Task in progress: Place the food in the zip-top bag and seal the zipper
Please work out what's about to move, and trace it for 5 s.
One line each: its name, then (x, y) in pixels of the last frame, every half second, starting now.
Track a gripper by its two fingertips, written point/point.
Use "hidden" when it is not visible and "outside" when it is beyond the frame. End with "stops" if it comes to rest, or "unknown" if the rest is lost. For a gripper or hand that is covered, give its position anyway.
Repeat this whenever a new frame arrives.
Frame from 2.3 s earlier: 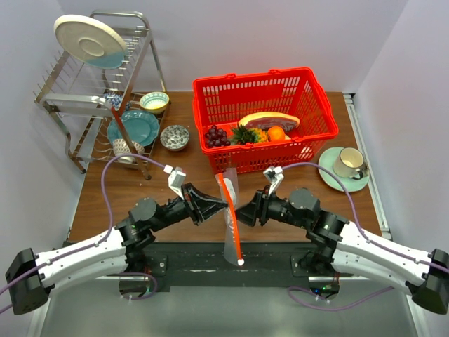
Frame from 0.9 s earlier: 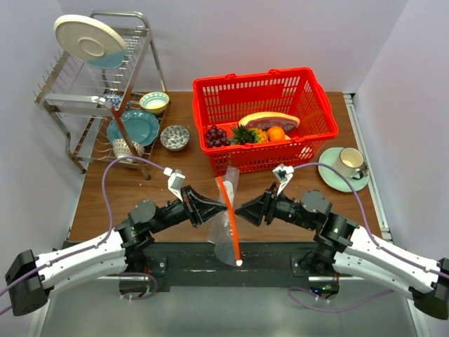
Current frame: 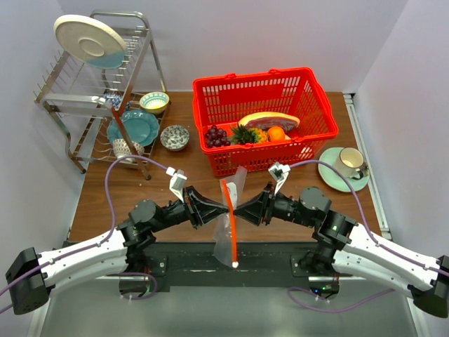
clear zip-top bag with orange zipper: (229, 218) (228, 209) (231, 205) (234, 204) (235, 207) (236, 210) (235, 209) (235, 208) (237, 206) (231, 203) (204, 205)
robot's left gripper: (228, 208)/(228, 208) (228, 208)/(228, 208) (230, 207)/(230, 207) (231, 207)/(231, 207) (225, 200)/(227, 202) (230, 206)/(237, 213) (240, 204)/(247, 210) (239, 206)/(242, 209) (233, 205)/(235, 207) (227, 203)/(227, 203) (199, 194)/(199, 194)
robot's right gripper: (233, 212)/(236, 208) (232, 212)/(235, 209) (229, 213)/(232, 210) (231, 212)/(231, 212) (246, 203)/(246, 203) (243, 203)/(243, 203) (241, 202)/(241, 202) (241, 201)/(241, 201) (242, 202)/(242, 202) (241, 202)/(241, 202) (207, 196)/(207, 196)

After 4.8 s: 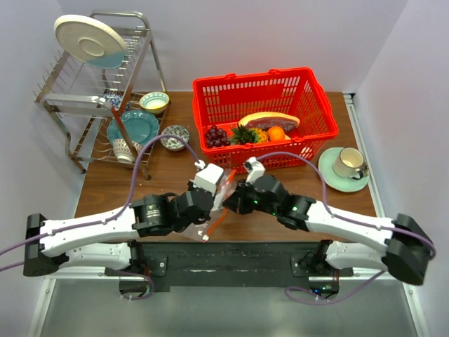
clear zip-top bag with orange zipper: (209, 205) (194, 204) (208, 209) (206, 210) (206, 211) (206, 211) (208, 210) (213, 211) (213, 213) (214, 212) (210, 205)
robot's left gripper: (212, 197)/(212, 197) (196, 201)/(196, 201) (209, 206)/(209, 206) (220, 209)/(220, 209) (223, 212)/(223, 212) (224, 212)/(224, 212) (225, 211)/(225, 211) (225, 210)/(225, 210) (231, 212)/(231, 212) (229, 205)/(229, 205) (227, 200)/(227, 200)
robot's right gripper: (223, 204)/(223, 204) (210, 200)/(210, 200) (236, 218)/(239, 218) (240, 212)/(241, 212) (230, 212)/(230, 212) (232, 206)/(232, 206) (229, 210)/(229, 210) (230, 211)/(230, 211) (226, 208)/(226, 208) (220, 207)/(238, 208) (229, 208)/(229, 208)

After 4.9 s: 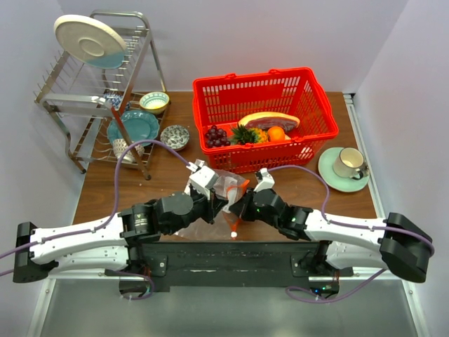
clear zip-top bag with orange zipper: (210, 205) (213, 207) (211, 208) (208, 210) (206, 203) (202, 197) (194, 192) (187, 188) (186, 188) (193, 188) (200, 188)
purple grapes: (217, 138) (217, 138) (217, 138) (217, 138) (217, 138) (217, 138) (217, 138) (217, 138) (217, 138) (229, 137) (242, 137)
robot's left gripper: (227, 199)/(227, 199) (230, 203)/(230, 203) (231, 200)/(231, 200) (214, 194)/(214, 194) (209, 200)/(209, 200) (202, 192)/(202, 192) (191, 187)/(191, 187) (176, 180)/(176, 180) (173, 179)/(173, 179) (181, 179)/(181, 179) (195, 184)/(195, 184)
robot's right gripper: (230, 208)/(230, 208) (222, 202)/(222, 202) (211, 210)/(229, 212) (215, 210)/(233, 211) (221, 201)/(239, 201) (241, 164)/(266, 159) (230, 121)/(255, 118) (218, 126)/(240, 123) (212, 150)/(226, 148) (220, 140)/(225, 140) (243, 124)/(247, 123)

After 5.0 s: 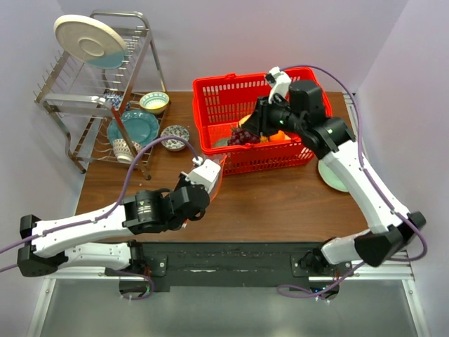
clear zip-top bag with orange zipper: (201, 188) (203, 188) (202, 188) (201, 187) (198, 187) (195, 187) (193, 188) stops
small pineapple: (250, 135) (247, 130) (239, 129) (234, 128) (234, 128) (234, 129) (235, 129) (236, 130) stops
orange fruit: (276, 134) (273, 135) (269, 137) (265, 139) (264, 138) (263, 137) (265, 138) (265, 138) (265, 138) (265, 138) hidden
robot's right gripper: (244, 125)/(248, 124) (244, 125)/(268, 119) (236, 142)/(257, 136) (225, 123)/(246, 116) (221, 123)/(241, 116) (229, 118)/(229, 118) (234, 90)/(234, 90) (221, 114)/(238, 107) (223, 126)/(234, 121) (227, 122)/(227, 122) (218, 109)/(236, 103)

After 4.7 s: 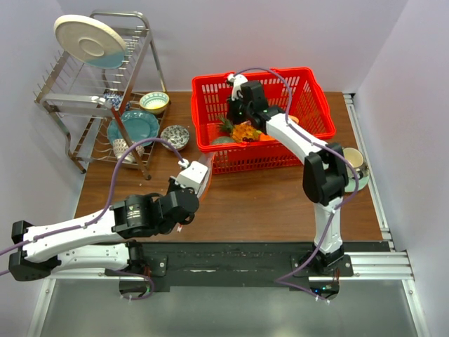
small pineapple: (240, 130) (238, 130) (237, 131) (238, 131) (236, 131) (235, 130) (233, 131) (233, 133) stops
robot's right gripper: (228, 116)/(228, 116) (215, 116)/(235, 111) (229, 115)/(229, 115) (236, 107)/(236, 107) (228, 95)/(245, 93) (218, 119)/(238, 118) (226, 113)/(231, 113) (228, 120)/(228, 120) (228, 106)/(228, 106) (225, 125)/(244, 120) (217, 152)/(234, 144)

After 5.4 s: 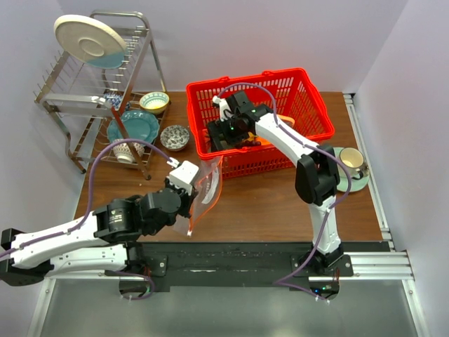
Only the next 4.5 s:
clear zip-top bag with orange zipper: (198, 195) (209, 195) (221, 193) (218, 191) (213, 190) (192, 180) (183, 175) (189, 180) (182, 164) (174, 148)
red plastic basket: (258, 122) (258, 122) (258, 122) (258, 122) (258, 122) (258, 122) (258, 122) (259, 123) (263, 125) (266, 127)
purple grapes: (248, 145) (248, 145) (248, 145) (248, 145) (248, 145) (248, 145) (248, 145) (250, 146) (256, 149) (263, 152)
small pineapple: (232, 136) (232, 136) (232, 136) (232, 136) (232, 136) (232, 136) (232, 134) (234, 135) (238, 140) (243, 145)
robot's left gripper: (197, 191)/(197, 191) (216, 193)/(216, 193) (216, 184)/(216, 184) (212, 188)/(212, 188) (199, 188)/(199, 188) (166, 175)/(166, 175) (154, 168)/(154, 168) (190, 192)/(190, 192) (199, 197)/(199, 197) (154, 159)/(154, 159)
robot's right gripper: (213, 152)/(231, 144) (212, 150)/(231, 143) (209, 149)/(228, 142) (210, 150)/(229, 143) (216, 139)/(237, 132) (229, 129)/(252, 123) (246, 120)/(268, 119) (242, 108)/(263, 108) (231, 111)/(250, 112) (237, 132)/(257, 132)

